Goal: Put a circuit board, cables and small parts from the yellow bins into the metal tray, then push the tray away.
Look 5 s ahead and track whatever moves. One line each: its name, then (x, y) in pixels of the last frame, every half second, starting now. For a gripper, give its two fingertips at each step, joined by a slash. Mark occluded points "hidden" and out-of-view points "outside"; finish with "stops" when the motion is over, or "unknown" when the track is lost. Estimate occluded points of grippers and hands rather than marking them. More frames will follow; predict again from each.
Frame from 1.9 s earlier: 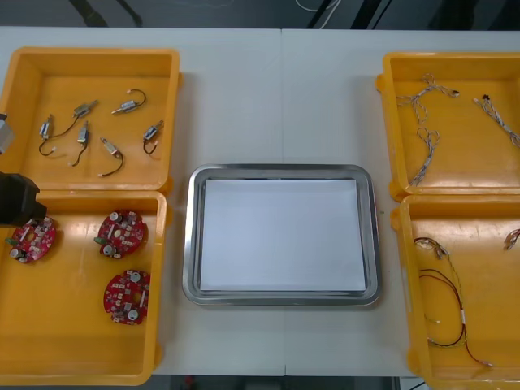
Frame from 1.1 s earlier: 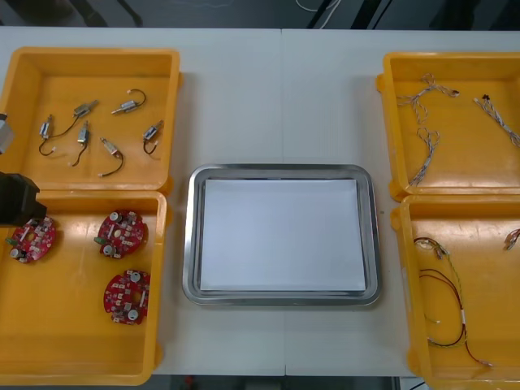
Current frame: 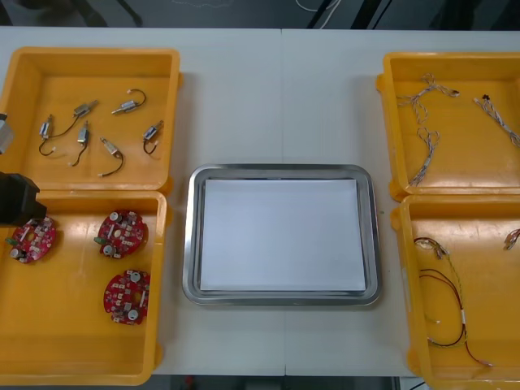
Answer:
left gripper: (44, 212)/(8, 210) (44, 212)/(8, 210) (44, 212)/(8, 210) (44, 212)/(8, 210) (44, 212)/(8, 210) (43, 215)/(7, 213) (49, 224)/(13, 221) (66, 234)/(30, 232) (83, 245)/(47, 242) (99, 256)/(63, 253) (110, 269)/(75, 266)
right gripper: outside outside outside outside outside outside outside outside (476, 305)/(509, 304) (462, 307)/(494, 306) (450, 310)/(483, 309)

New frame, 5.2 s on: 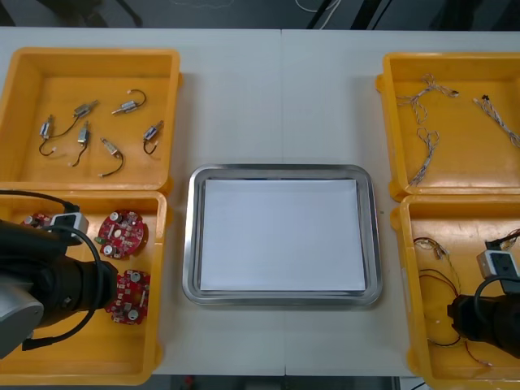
round red circuit board: (128, 297) (128, 297) (128, 297) (128, 297) (127, 297) (127, 297) (115, 297) (113, 297) (105, 298) (90, 298) (71, 296)
red, black and yellow cable harness: (454, 315) (454, 315) (454, 315) (453, 315) (459, 311) (486, 305) (513, 260) (518, 239) (487, 228) (453, 223) (429, 223)
left gripper: (114, 275)/(80, 271) (123, 270)/(89, 267) (135, 271)/(101, 268) (145, 273)/(111, 268) (147, 280)/(116, 275) (146, 280)/(122, 276) (135, 280)/(123, 277) (133, 280)/(122, 277) (126, 280)/(114, 278) (111, 279)/(100, 276) (91, 276)/(80, 274)
right gripper: (448, 311)/(481, 310) (439, 313)/(470, 312) (439, 309)/(470, 307) (441, 309)/(467, 307) (462, 305)/(469, 304) (496, 297)/(501, 297) (518, 254)/(518, 253) (518, 228)/(518, 226) (497, 215)/(500, 212) (468, 209)/(473, 206) (444, 210)/(449, 207)

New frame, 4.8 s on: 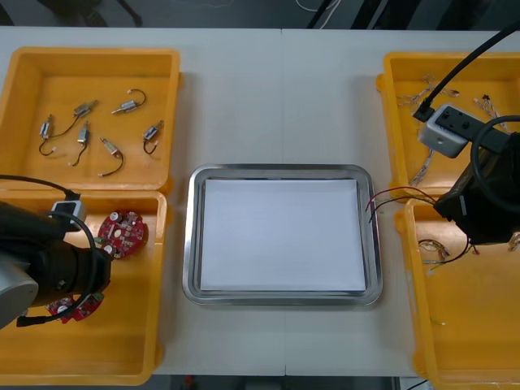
round red circuit board: (75, 296) (66, 296) (66, 294) stops
left gripper: (96, 276)/(84, 274) (84, 276)/(73, 274) (84, 275)/(71, 272) (84, 273)/(69, 270) (82, 270)/(64, 266) (78, 265)/(55, 258) (74, 259)/(46, 251) (77, 264)/(47, 255) (82, 271)/(52, 261) (85, 277)/(55, 266) (91, 281)/(61, 269)

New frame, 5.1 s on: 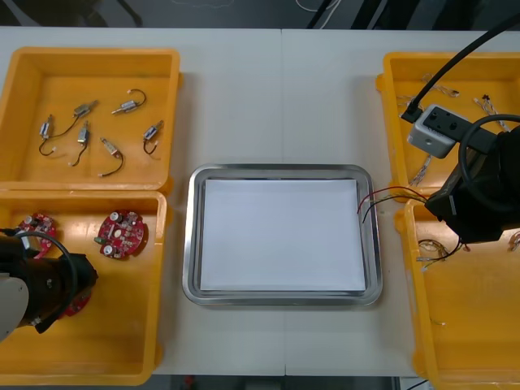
round red circuit board: (64, 292) (66, 290) (65, 289) (47, 293) (56, 277) (73, 255) (115, 244) (160, 242) (203, 243) (223, 250) (228, 255)
red, black and yellow cable harness: (422, 223) (422, 224) (422, 226) (422, 227) (424, 224) (427, 221) (435, 218) (440, 219) stops
left gripper: (93, 282)/(63, 270) (90, 283)/(69, 275) (85, 282)/(71, 275) (67, 284)/(55, 279) (75, 270)/(63, 265) (91, 252)/(79, 246) (133, 243)/(120, 237) (177, 242)/(164, 236) (219, 242)/(206, 236) (240, 249)/(227, 243) (245, 253)/(232, 248)
right gripper: (438, 210)/(443, 207) (438, 211)/(443, 208) (439, 213)/(443, 209) (439, 213)/(444, 210) (441, 211)/(446, 207) (444, 208)/(449, 205) (452, 204)/(456, 201) (458, 204)/(463, 201) stops

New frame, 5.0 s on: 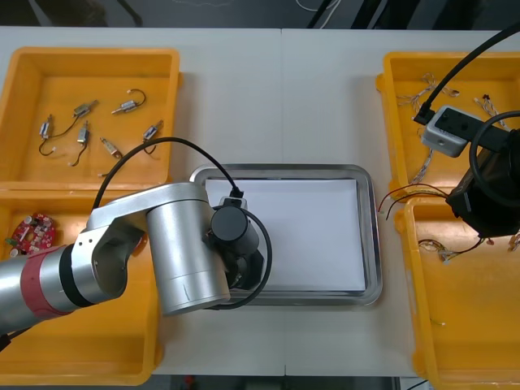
red, black and yellow cable harness: (443, 220) (443, 220) (443, 220) (440, 227) (380, 247) (330, 265) (325, 267) (320, 270) (316, 271) stops
left gripper: (245, 253)/(232, 248) (246, 255)/(232, 248) (256, 256)/(226, 246) (258, 253)/(224, 244) (243, 219)/(210, 209) (195, 187)/(161, 175) (165, 167)/(133, 155) (135, 148)/(105, 135) (109, 132)/(80, 118) (102, 129)/(74, 116) (108, 127)/(81, 115)
right gripper: (460, 205)/(465, 202) (460, 205)/(465, 202) (460, 205)/(465, 202) (457, 212)/(461, 209) (395, 233)/(398, 229) (336, 252)/(339, 248) (327, 253)/(329, 249) (318, 255)/(320, 251) (311, 257)/(312, 251) (310, 255)/(313, 239) (318, 234)/(325, 208)

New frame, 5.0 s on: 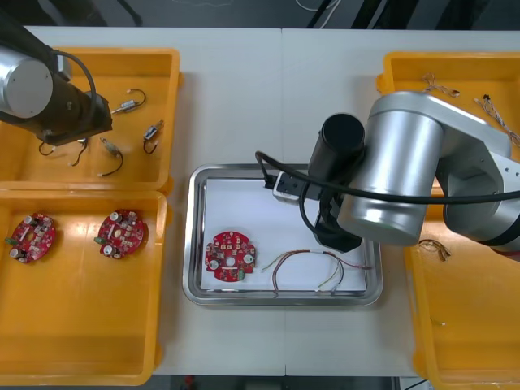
small silver motor with black wire: (112, 155) (112, 155) (112, 155) (109, 153) (107, 152) (116, 154) (124, 155) (157, 174) (189, 193) (215, 209) (214, 210)
left gripper: (108, 127)/(81, 115) (116, 139)/(91, 128) (121, 148)/(99, 139) (117, 147)/(103, 141) (115, 146)/(107, 142) (124, 147)/(116, 144) (133, 148)/(125, 145) (165, 168)/(158, 164) (198, 187)/(190, 183) (223, 203)/(216, 199) (222, 205)/(214, 201)
right gripper: (318, 234)/(325, 208) (330, 185)/(341, 158) (373, 148)/(387, 123) (428, 125)/(446, 104) (471, 108)/(493, 93) (464, 114)/(492, 110) (457, 119)/(491, 128) (443, 131)/(474, 141) (429, 142)/(457, 155) (418, 153)/(443, 167) (417, 159)/(442, 173)

